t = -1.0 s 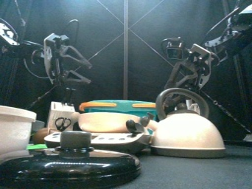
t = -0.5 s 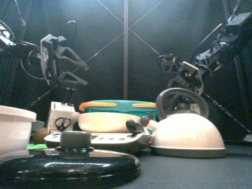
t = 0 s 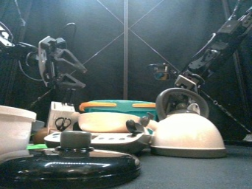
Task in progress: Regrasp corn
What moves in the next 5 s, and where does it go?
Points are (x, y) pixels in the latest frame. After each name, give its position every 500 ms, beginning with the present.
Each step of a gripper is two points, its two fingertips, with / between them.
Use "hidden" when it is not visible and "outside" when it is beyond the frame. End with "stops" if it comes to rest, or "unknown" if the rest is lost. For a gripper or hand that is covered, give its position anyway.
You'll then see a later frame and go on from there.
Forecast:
yellow toy corn: hidden hidden hidden (161, 132) (157, 106) (141, 85) (130, 83) (126, 84) (125, 83) stops
left gripper: (86, 71)/(85, 86) (85, 73)/(83, 88) (85, 73)/(83, 89) (85, 73)/(83, 89) (87, 68)/(86, 84) (102, 58)/(101, 77) (117, 61)/(111, 79) (124, 66)/(116, 84) (128, 72)/(118, 88) (129, 73)/(120, 88) (130, 72)/(120, 89)
right gripper: (165, 125)/(177, 126) (166, 132)/(177, 132) (164, 138)/(172, 138) (162, 134)/(167, 132) (158, 106)/(162, 104) (141, 87)/(144, 83) (131, 86)/(133, 81) (126, 87)/(129, 81) (125, 86)/(128, 80) stops

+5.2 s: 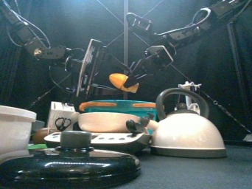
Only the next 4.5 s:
yellow toy corn: (124, 83) (124, 86) (124, 86) (124, 86) (124, 86) (124, 87) (124, 87) (123, 88) (120, 90) (118, 78)
left gripper: (130, 71)/(120, 90) (130, 73)/(120, 93) (130, 73)/(120, 93) (129, 73)/(120, 92) (128, 73)/(119, 93) (127, 75)/(118, 92) (125, 76)/(116, 92) (124, 77)/(115, 92) (121, 81)/(111, 92) (118, 72)/(110, 78)
right gripper: (124, 86)/(127, 80) (125, 89)/(127, 82) (125, 90)/(127, 83) (125, 90)/(127, 83) (125, 90)/(127, 83) (124, 87)/(128, 83) (124, 84)/(130, 83) (123, 80)/(131, 83) (137, 59)/(140, 67) (136, 53)/(139, 66)

